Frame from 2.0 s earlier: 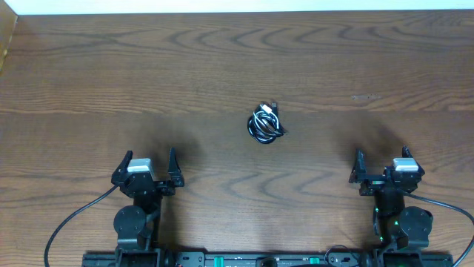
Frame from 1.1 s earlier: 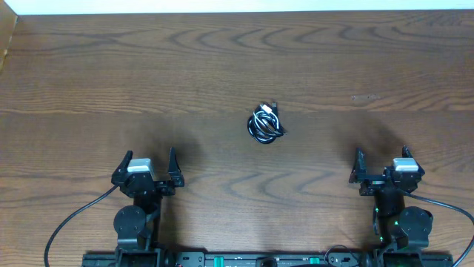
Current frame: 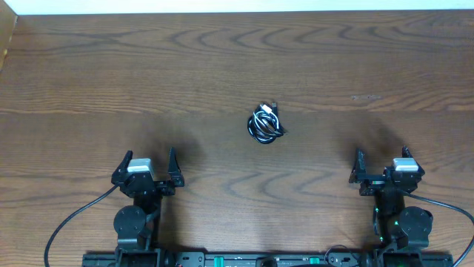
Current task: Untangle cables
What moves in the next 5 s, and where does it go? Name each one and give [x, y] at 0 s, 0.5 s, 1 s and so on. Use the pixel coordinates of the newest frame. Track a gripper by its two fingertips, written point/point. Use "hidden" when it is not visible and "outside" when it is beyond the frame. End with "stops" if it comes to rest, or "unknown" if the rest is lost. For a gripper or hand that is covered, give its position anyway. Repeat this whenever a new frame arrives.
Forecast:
black cable: [266, 125] [266, 125] [266, 125] [266, 125] [266, 125] [266, 125] [266, 125] [266, 125] [270, 125] [248, 122] [234, 113]
white cable: [265, 122] [265, 122] [265, 122] [265, 122] [265, 122] [265, 122] [265, 122] [265, 122] [272, 124] [249, 120] [233, 109]
robot's left gripper: [133, 152]/[172, 150] [133, 152]/[172, 150] [133, 152]/[172, 150] [155, 139]/[193, 151] [171, 116]/[206, 136] [204, 120]/[225, 121] [179, 146]/[216, 141] [176, 150]/[212, 145] [175, 155]/[212, 149] [183, 156]/[218, 147] [189, 155]/[223, 145]
robot's right gripper: [358, 149]/[401, 148] [357, 149]/[399, 148] [326, 167]/[346, 152] [331, 174]/[354, 153] [349, 152]/[385, 149] [315, 136]/[334, 139] [283, 129]/[317, 130] [261, 123]/[280, 122] [269, 127]/[269, 127] [244, 118]/[244, 118] [236, 108]/[236, 108]

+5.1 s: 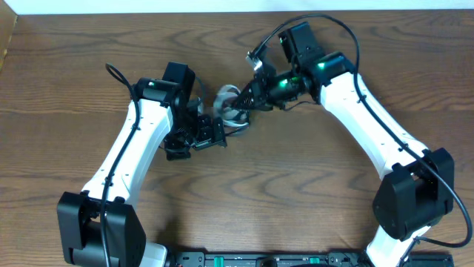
black cable: [233, 111] [242, 137] [236, 125] [245, 108] [253, 115] [249, 119] [251, 117] [250, 116] [240, 129] [237, 136] [236, 138]
white cable: [230, 106] [248, 141] [247, 131] [256, 116] [261, 122] [256, 124] [258, 127] [254, 126] [241, 138] [240, 144] [239, 146]
robot's left gripper: [193, 155]/[227, 144] [200, 152]/[232, 139] [200, 152]/[233, 139] [202, 147]/[234, 134] [210, 145]/[235, 134] [196, 136]/[214, 121] [204, 137]/[221, 125] [214, 138]/[234, 131] [199, 129]/[226, 120] [201, 127]/[219, 121] [203, 128]/[227, 123]
robot's right gripper: [234, 105]/[234, 105] [236, 116]/[236, 116] [228, 94]/[228, 94] [243, 82]/[243, 82] [254, 96]/[254, 96] [248, 86]/[248, 86] [247, 82]/[247, 82] [234, 85]/[234, 85] [223, 107]/[223, 107] stops

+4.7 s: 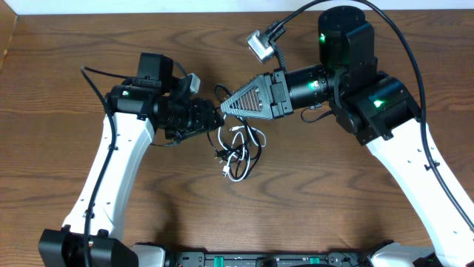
black cable: [236, 138] [236, 138] [238, 137] [240, 136] [243, 136] [250, 132] [257, 128] [264, 128] [270, 142] [267, 145] [274, 143]
white cable: [240, 147] [238, 146] [240, 145] [243, 144] [245, 142] [243, 137] [240, 132] [233, 128] [210, 128] [181, 104] [159, 84]
robot's left gripper: [202, 128]/[223, 122] [205, 126]/[229, 122] [221, 122]/[238, 121] [220, 119]/[238, 119] [228, 116]/[229, 116] [207, 123]/[209, 122] [183, 134]/[185, 134] [222, 102]/[223, 102] [169, 104]/[171, 104] [136, 60]/[137, 60] [102, 24]/[103, 24]
robot's right gripper: [223, 109]/[223, 109] [223, 107]/[223, 107] [223, 106]/[223, 106] [222, 106]/[222, 106] [222, 106]/[222, 106] [256, 109]/[256, 109] [331, 110]/[331, 110] [348, 109]/[348, 109] [363, 134]/[363, 134] [364, 150]/[364, 150] [358, 161]/[358, 161]

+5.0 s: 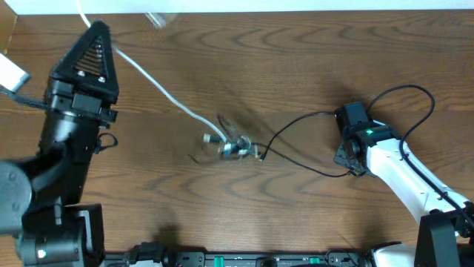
black cable: [274, 142] [269, 145] [256, 157] [226, 165] [204, 165] [222, 168] [226, 171] stops
white cable: [157, 83] [141, 104] [126, 134] [127, 119] [153, 73] [174, 83] [194, 88] [210, 92] [208, 100] [201, 105] [205, 102]
robot's left gripper: [101, 27]/[102, 27] [51, 35]/[51, 34] outside [39, 65]/[40, 64] [127, 42]/[127, 41] [149, 40]/[149, 39] [176, 47]/[176, 46] [200, 56]/[200, 55] [199, 62]/[199, 61] [186, 58]/[187, 57] [193, 56]/[193, 55]
robot's right gripper: [358, 161]/[358, 161] [359, 159]/[359, 159] [360, 160]/[360, 160] [334, 149]/[350, 156] [268, 131]/[283, 131] [235, 147]/[233, 126] [210, 150]/[215, 127] [200, 153]/[208, 129] [205, 141]/[211, 129] [204, 142]/[210, 129] [203, 142]/[207, 134]

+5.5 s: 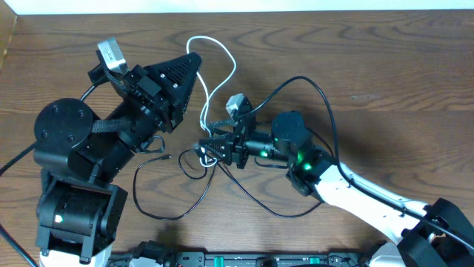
black cable: [226, 171] [226, 172] [226, 174] [226, 175] [226, 175] [226, 175] [226, 175] [226, 175] [228, 170] [240, 151] [244, 158]
white cable: [210, 99] [210, 102] [202, 134] [190, 160] [188, 167] [190, 168] [190, 168] [190, 168] [194, 151] [210, 93] [201, 128]
robot's left gripper: [197, 59]/[197, 57] [199, 58]/[199, 57] [185, 70]/[190, 59] [176, 96]/[189, 79] [184, 129]/[200, 120] [196, 145]/[209, 140] [201, 141]/[204, 140] [196, 141]/[203, 137] [198, 141]/[199, 140] [216, 77]/[217, 77] [208, 76]/[209, 75]
robot's right gripper: [200, 141]/[207, 128] [202, 134]/[202, 134] [200, 139]/[200, 139] [246, 121]/[246, 121] [263, 121]/[279, 120] [270, 123]/[293, 127] [271, 123]/[295, 127] [271, 124]/[296, 129] [270, 124]/[296, 129] [269, 125]/[295, 130] [262, 116]/[285, 119]

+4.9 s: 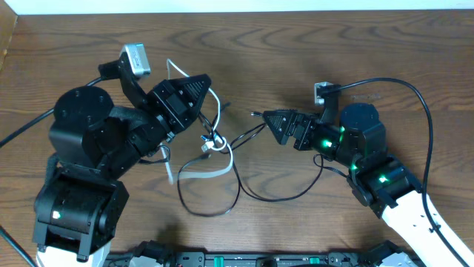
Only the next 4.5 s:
black cable: [244, 159] [240, 154] [240, 150] [241, 146] [239, 156] [236, 162] [234, 162] [240, 162] [250, 161] [261, 160]
white cable: [199, 131] [209, 113] [216, 111] [222, 112] [200, 127] [190, 126] [190, 125] [189, 135] [187, 147] [186, 158]
robot's left gripper: [207, 79]/[207, 78] [212, 74]/[213, 74] [215, 75]/[215, 74] [222, 75]/[222, 75] [180, 80]/[180, 80] [180, 80]/[180, 79] [181, 84]/[182, 83] [186, 86]/[186, 85] [186, 89]/[187, 89] [133, 121]/[133, 120]
robot's right gripper: [264, 114]/[288, 117] [239, 131]/[263, 133] [226, 129]/[244, 131] [242, 141]/[242, 141] [300, 137]/[301, 138] [259, 118]/[267, 122] [228, 125]/[238, 129] [220, 126]/[227, 129] [264, 142]/[264, 142] [329, 149]/[329, 149]

